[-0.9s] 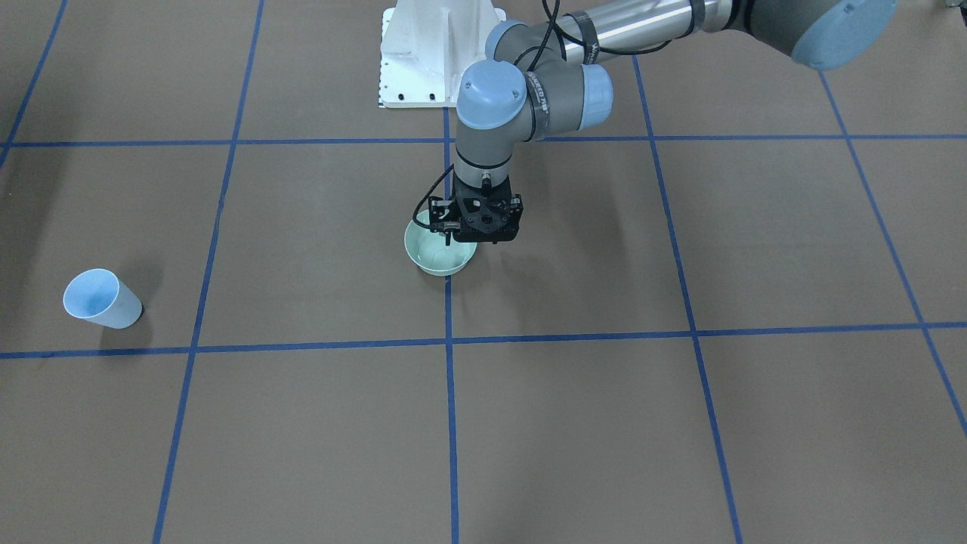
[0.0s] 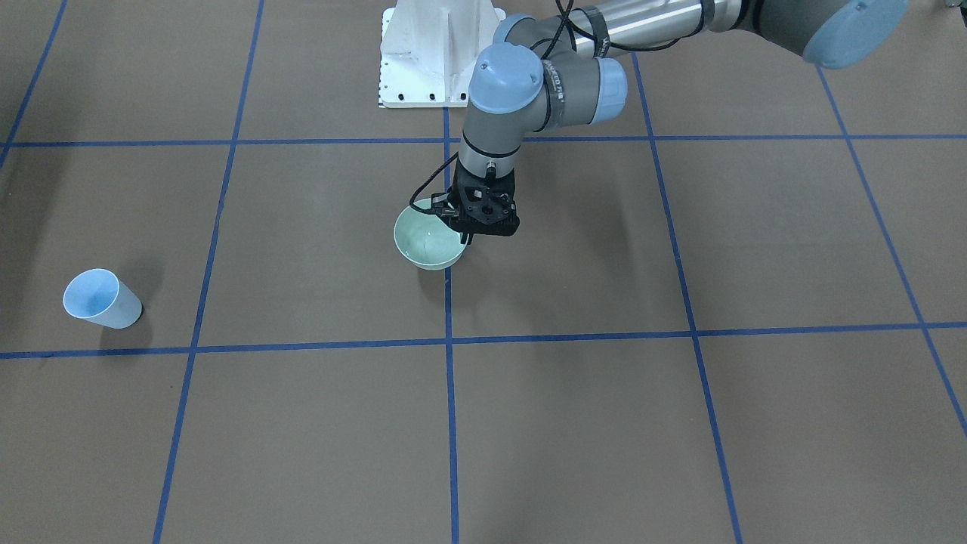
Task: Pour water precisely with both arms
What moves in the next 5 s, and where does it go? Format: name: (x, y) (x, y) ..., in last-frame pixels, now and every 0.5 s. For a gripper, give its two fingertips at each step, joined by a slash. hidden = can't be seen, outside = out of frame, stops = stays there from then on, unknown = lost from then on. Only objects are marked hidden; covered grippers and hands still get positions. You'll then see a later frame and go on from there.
pale green bowl: (431, 236) (527, 233) (624, 230) (712, 231) (754, 249) (778, 259) stops
robot's left gripper: (466, 242)/(464, 242) (565, 237)/(564, 237) (701, 242)/(700, 241) (770, 249)/(769, 249) (801, 268)/(799, 267) (812, 278)/(803, 274) (876, 291)/(826, 273) outside/(908, 271) outside outside outside

